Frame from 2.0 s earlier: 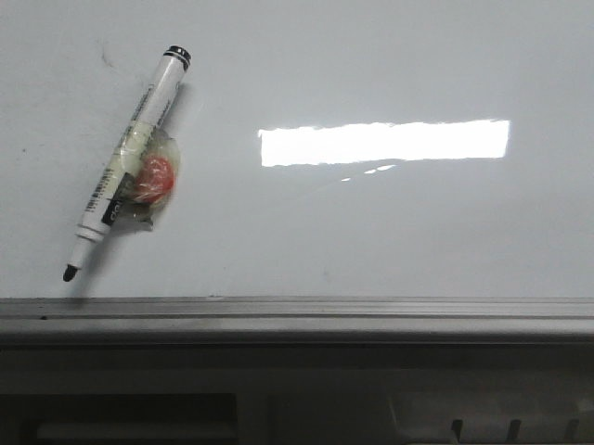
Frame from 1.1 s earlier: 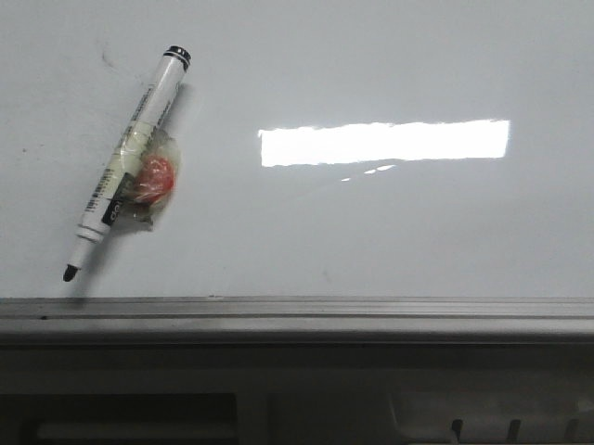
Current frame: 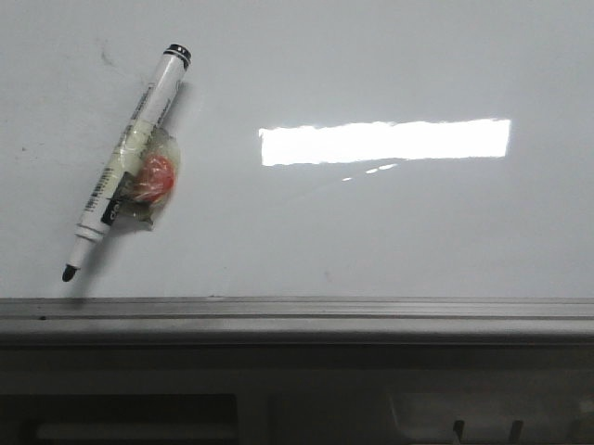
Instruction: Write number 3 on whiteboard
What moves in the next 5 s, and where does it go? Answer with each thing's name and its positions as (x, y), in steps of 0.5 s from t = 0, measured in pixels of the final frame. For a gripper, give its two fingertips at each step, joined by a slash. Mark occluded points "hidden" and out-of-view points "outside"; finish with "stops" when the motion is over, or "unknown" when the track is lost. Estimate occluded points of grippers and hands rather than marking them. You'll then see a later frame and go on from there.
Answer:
white marker with taped red magnet: (133, 162) (133, 162) (133, 162) (133, 162) (142, 165) (143, 83) (143, 18) (142, 24) hidden hidden (325, 15)
black gripper: outside outside outside (113, 174)/(45, 189) (137, 255)/(110, 252) (165, 129)/(134, 121) (189, 29)/(155, 17) (194, 33)/(157, 21) outside outside outside

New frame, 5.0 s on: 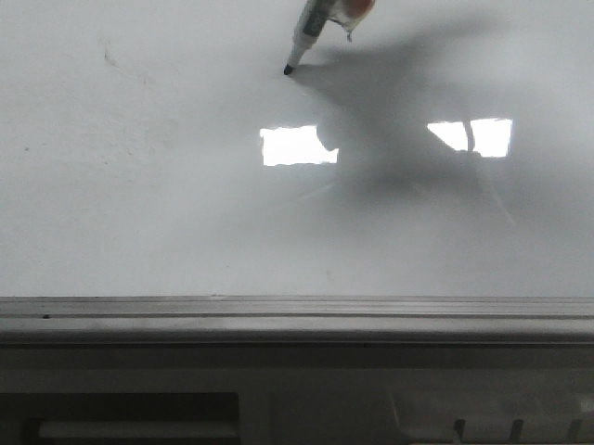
white marker with taped red magnet: (325, 15) (360, 15) (343, 40) (400, 56) (351, 97) hidden hidden hidden hidden hidden hidden
black gripper: outside outside (319, 9)/(342, 7) (382, 15)/(405, 16) (319, 69)/(343, 70) outside outside outside outside outside outside

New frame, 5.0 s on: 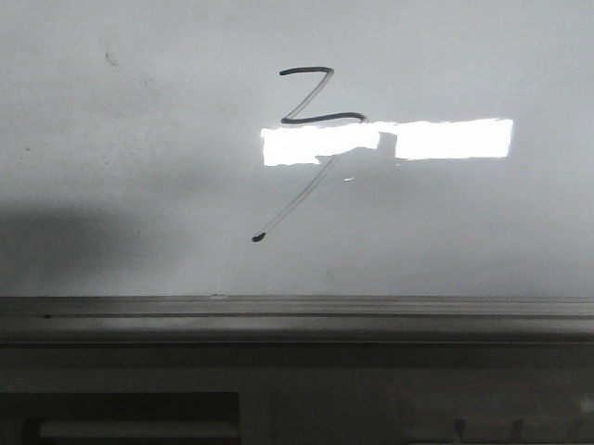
white marker with taped red magnet: hidden (115, 46) (130, 68) (144, 77) (156, 86) stops
black gripper: outside (135, 140)/(112, 156) (151, 159)/(128, 172) (188, 159)/(132, 181) (218, 159)/(135, 187) outside outside outside outside outside outside

